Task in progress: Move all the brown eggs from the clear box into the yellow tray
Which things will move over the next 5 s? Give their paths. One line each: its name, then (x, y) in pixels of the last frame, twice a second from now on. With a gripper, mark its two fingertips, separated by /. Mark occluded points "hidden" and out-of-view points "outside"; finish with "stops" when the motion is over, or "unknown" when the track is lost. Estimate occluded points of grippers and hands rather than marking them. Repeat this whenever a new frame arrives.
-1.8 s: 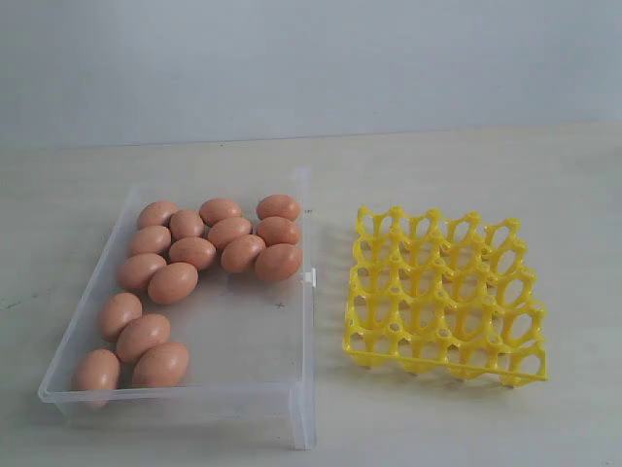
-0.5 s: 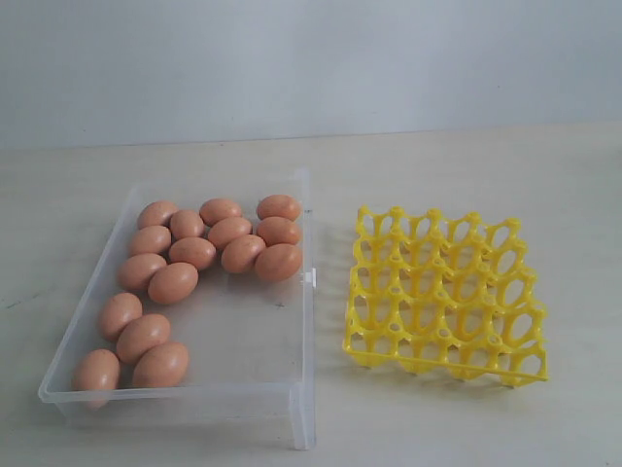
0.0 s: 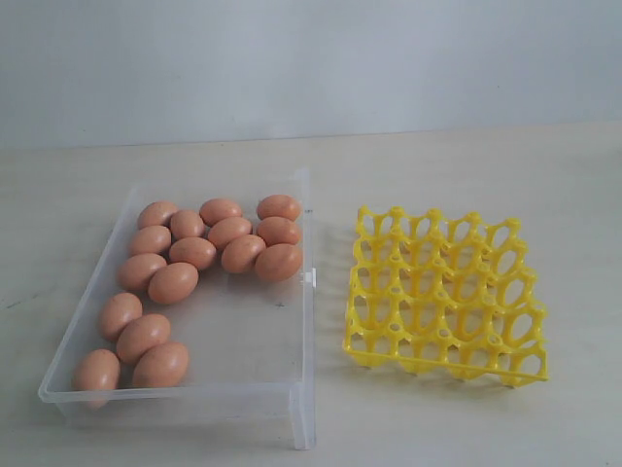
robot's right gripper: outside outside outside (570, 206)/outside (399, 221)/(432, 201) (212, 301)/(240, 269) (163, 342)/(190, 305) (137, 338)/(166, 299) (120, 357)/(163, 314) (127, 374)/(169, 333) (130, 384)/(172, 342)

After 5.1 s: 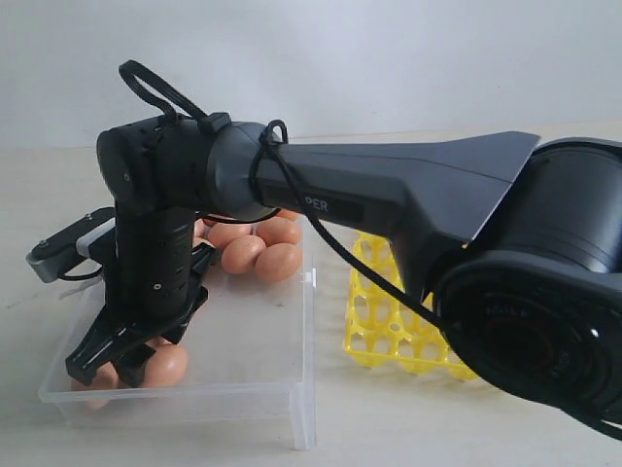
brown egg: (160, 367) (175, 369) (192, 351) (187, 362) (165, 365) (173, 361) (181, 358) (185, 356) (187, 355) (188, 354) (215, 285)
robot's right gripper: (130, 385)/(172, 343) (150, 386)/(190, 344) (173, 350)/(211, 310) (179, 380)/(215, 338) (146, 383)/(186, 340) (145, 384)/(193, 349) (151, 369)/(199, 344) (156, 376)/(203, 349) (160, 380)/(204, 350) (163, 374)/(199, 343) (148, 346)/(183, 313)

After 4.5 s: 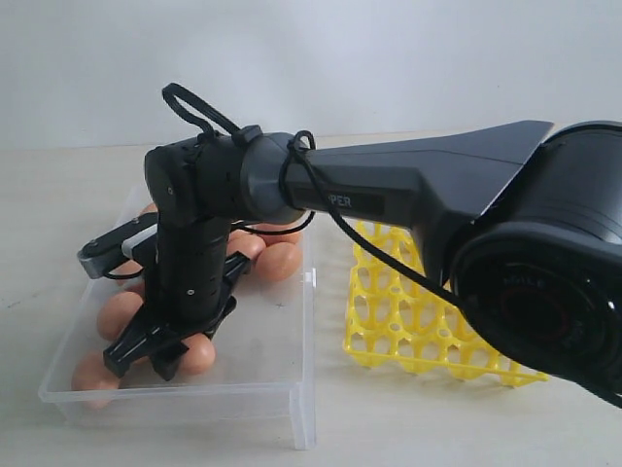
brown egg: (189, 354) (217, 280) (245, 206) (321, 155) (370, 141) (370, 166) (384, 185) (384, 200) (382, 211) (381, 215) (380, 216)
robot's right gripper: (163, 374)/(199, 342) (143, 338)/(179, 305) (145, 235)/(188, 207) (296, 161)/(341, 146) (352, 136)/(395, 127) (344, 166)/(384, 157) (369, 181)/(407, 175) (348, 191)/(384, 184) (365, 203)/(400, 198) stops

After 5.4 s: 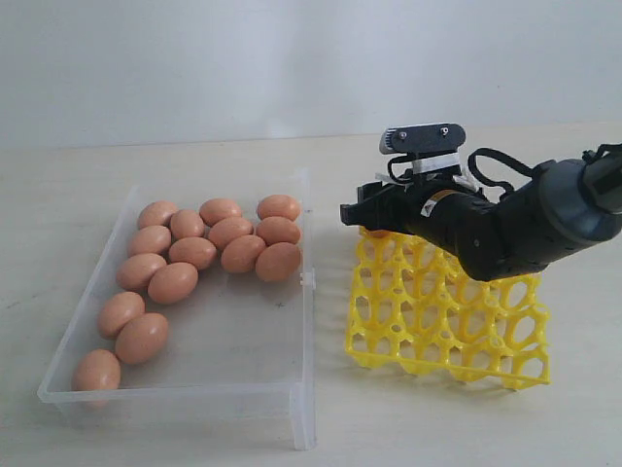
brown egg: (143, 338) (143, 338) (143, 338) (143, 338) (143, 338) (143, 338) (145, 336) (150, 333) (148, 303) (155, 276) (165, 250)
robot's right gripper: (360, 196)/(405, 189) (365, 134)/(413, 129) (279, 138)/(280, 138) (182, 262)/(182, 262) (125, 312)/(159, 292) (115, 320)/(153, 305) (117, 346)/(173, 323) (128, 343)/(181, 319) (127, 322)/(177, 295) (135, 287)/(184, 257) (132, 241)/(180, 209)

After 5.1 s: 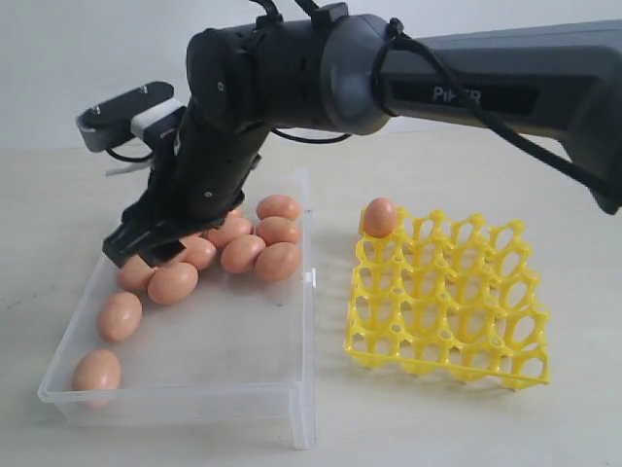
brown egg: (380, 217) (380, 217) (380, 217) hidden (380, 217) (383, 215) (387, 211) stops
brown egg: (167, 245) (253, 328) (241, 308) (319, 231) (401, 214) (435, 214) (437, 198) (438, 190) (437, 195) (436, 200) (436, 203)
yellow egg tray: (445, 297) (445, 297) (445, 297) (445, 297) (446, 295) (448, 291) (451, 286) stops
robot's right gripper: (149, 259)/(195, 226) (234, 345)/(268, 303) (223, 324)/(256, 282) (292, 267)/(323, 222) (420, 206)/(461, 177) (413, 241)/(449, 213) (417, 198)/(456, 170) (420, 213)/(456, 184) (425, 215)/(460, 188) stops

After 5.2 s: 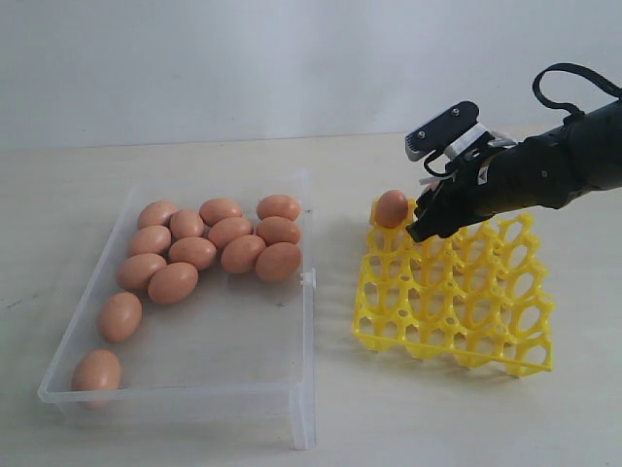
brown egg: (96, 377) (96, 377) (96, 377) (96, 377) (96, 377) (96, 377) (96, 377) (96, 377) (97, 377) (109, 369) (124, 359)
robot's right gripper: (421, 215)/(457, 189) (420, 213)/(458, 191) (418, 215)/(462, 192) (420, 186)/(466, 162) (382, 126)/(408, 114) (194, 263)/(210, 250) (88, 321)/(137, 298) (76, 364)/(126, 342) (70, 375)/(120, 354) (81, 388)/(131, 366) (98, 370)/(146, 348)

